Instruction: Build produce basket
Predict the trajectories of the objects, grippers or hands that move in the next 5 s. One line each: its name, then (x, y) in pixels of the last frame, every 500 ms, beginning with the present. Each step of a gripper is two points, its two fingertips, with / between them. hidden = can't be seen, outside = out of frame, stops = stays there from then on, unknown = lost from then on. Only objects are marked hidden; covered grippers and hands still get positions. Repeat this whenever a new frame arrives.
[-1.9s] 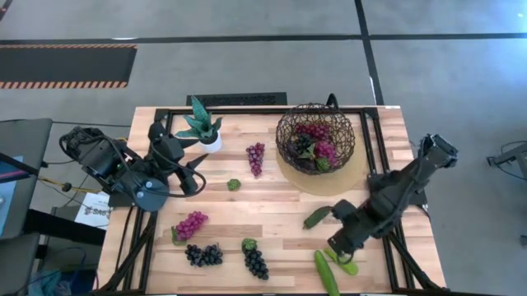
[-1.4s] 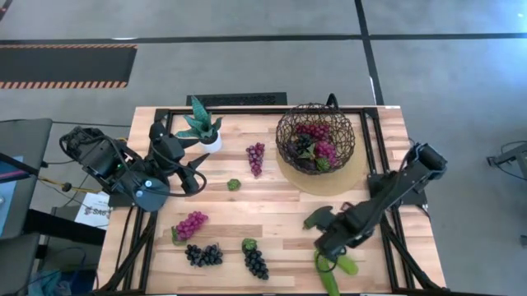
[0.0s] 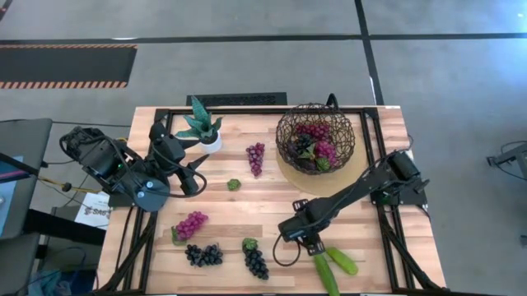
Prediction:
dark green cucumber: (318, 217) (318, 217) (320, 216) (324, 200) (329, 160) (333, 121) (325, 129) (315, 150) (318, 158) stops
robot's right gripper: (308, 240)/(303, 227) (307, 238)/(302, 225) (304, 226)/(304, 223) (304, 220)/(304, 220) (292, 173)/(292, 173) (320, 102)/(320, 102) (306, 111)/(306, 111) (301, 138)/(301, 138) (303, 148)/(306, 146) (303, 153)/(310, 146) (306, 199)/(312, 188)

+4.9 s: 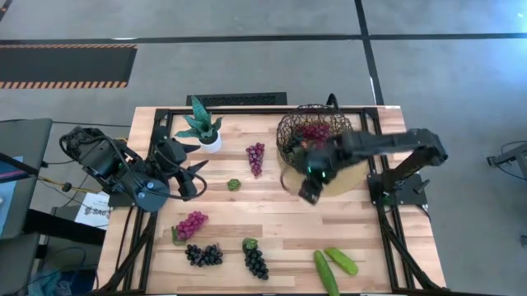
short light green gourd: (342, 261) (342, 261) (342, 261) (342, 261) hidden (338, 262) (338, 263) (335, 263) (331, 262) stops
robot's left gripper: (201, 148)/(208, 160) (206, 155)/(213, 164) (211, 153)/(218, 163) (217, 154)/(224, 164) stops
robot's right gripper: (305, 192)/(311, 182) (309, 221)/(316, 210) (339, 265)/(347, 253) (345, 275)/(350, 262) (336, 267)/(342, 257) (336, 263)/(341, 254) (336, 263)/(340, 254) (334, 253)/(334, 252) (335, 251)/(335, 250) (337, 249)/(339, 246) (340, 248)/(345, 238)

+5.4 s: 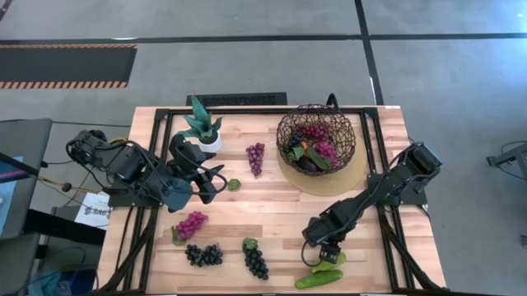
robot's right gripper: (331, 253)/(335, 239) (328, 253)/(334, 240) (336, 258)/(341, 245) (327, 258)/(332, 244) (324, 260)/(327, 245) (338, 271)/(340, 254) (332, 282)/(334, 265) (333, 278)/(335, 261) (329, 271)/(331, 256) (329, 268)/(332, 252) (320, 253)/(323, 245)

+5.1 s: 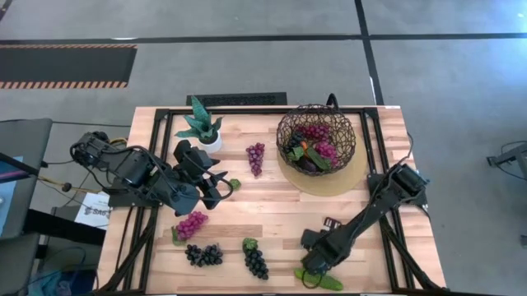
short light green gourd: hidden hidden (295, 134) (310, 135) (325, 135) (335, 136) (330, 140) (332, 141) (333, 142) (325, 141) (316, 139)
robot's right gripper: (320, 248)/(323, 240) (298, 213)/(302, 205) (301, 136)/(307, 128) (350, 91)/(359, 86) (356, 107)/(363, 102) (324, 141)/(330, 139) (321, 139)/(327, 139) (323, 143)/(329, 143) (324, 144)/(334, 143) (322, 140)/(335, 135) (319, 197)/(327, 187)

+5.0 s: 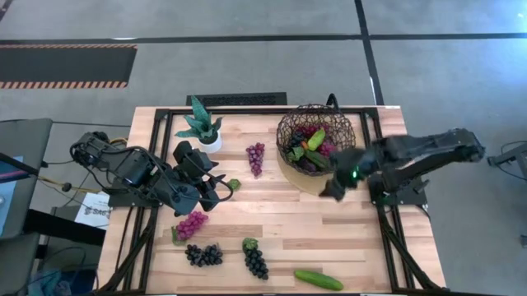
long green cucumber: (319, 280) (319, 280) (319, 280) (319, 280) (319, 280) (319, 280) (319, 280) (319, 280) (326, 240) (333, 200) (340, 160)
robot's right gripper: (319, 197)/(327, 187) (309, 255)/(314, 242) (303, 286)/(308, 267) (310, 287)/(314, 265) (309, 285)/(311, 264) (304, 285)/(305, 264) (302, 282)/(304, 262) (298, 270)/(301, 256) (301, 264)/(302, 261) (300, 220)/(301, 218) (323, 136)/(325, 134)

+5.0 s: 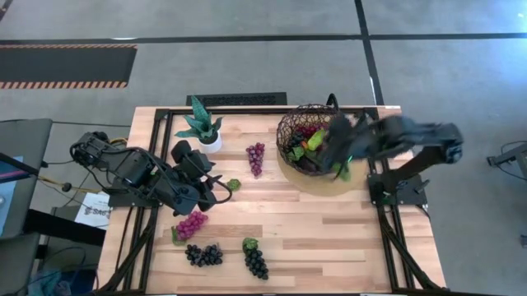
long green cucumber: (340, 160) (341, 148) (334, 147) (327, 148) stops
robot's left gripper: (215, 165)/(221, 175) (213, 163)/(218, 174) (213, 163)/(218, 174) (213, 163)/(218, 174) (213, 163)/(218, 174) (213, 164)/(218, 174) (213, 163)/(218, 174) (214, 145)/(220, 155) (243, 154)/(247, 163) (235, 159)/(240, 166) (247, 152)/(253, 158)
robot's right gripper: (323, 136)/(325, 134) (334, 117)/(337, 115) (314, 124)/(315, 124) (315, 129)/(316, 129) (326, 129)/(327, 128) (320, 134)/(327, 131) (322, 130)/(332, 126) (317, 116)/(323, 109) (332, 157)/(327, 143) (326, 154)/(325, 138) (339, 141)/(338, 125)

